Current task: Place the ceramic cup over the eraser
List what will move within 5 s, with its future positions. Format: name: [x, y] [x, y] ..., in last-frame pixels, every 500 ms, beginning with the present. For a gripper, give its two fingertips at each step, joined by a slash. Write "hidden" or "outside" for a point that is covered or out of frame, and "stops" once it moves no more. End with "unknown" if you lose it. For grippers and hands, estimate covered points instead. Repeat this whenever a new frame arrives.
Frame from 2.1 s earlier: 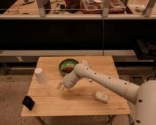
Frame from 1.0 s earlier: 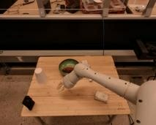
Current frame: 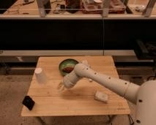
robot's right gripper: [60, 92]/[56, 86] [63, 78]/[61, 71] [59, 76]/[58, 61] [57, 76]/[56, 61] [49, 75]/[48, 60] [43, 73]/[41, 58] [39, 74]/[37, 60] [36, 77]/[33, 63] [36, 78]/[33, 65] [38, 79]/[35, 66] [37, 77]/[35, 70]

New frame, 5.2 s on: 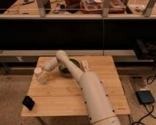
white ceramic cup: [40, 76] [39, 75] [38, 73] [36, 74] [28, 83] [21, 91] [19, 94] [22, 96] [25, 97] [28, 101] [29, 102]
robot's right gripper: [36, 76]/[35, 71] [35, 69]/[34, 68] [32, 71]/[32, 70] [31, 72]/[31, 71] [21, 81]/[20, 80] [12, 91]/[11, 90] [10, 94]/[10, 93] [13, 95]/[12, 94] [18, 96]/[17, 95] [22, 102]/[18, 97] [28, 107]/[18, 96]

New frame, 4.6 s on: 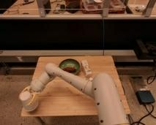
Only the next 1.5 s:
white ceramic cup: [29, 102] [29, 103] [29, 111] [32, 110]
robot's right gripper: [23, 104]/[18, 98] [28, 108]/[18, 96] [23, 117]/[12, 103] outside/[12, 110]

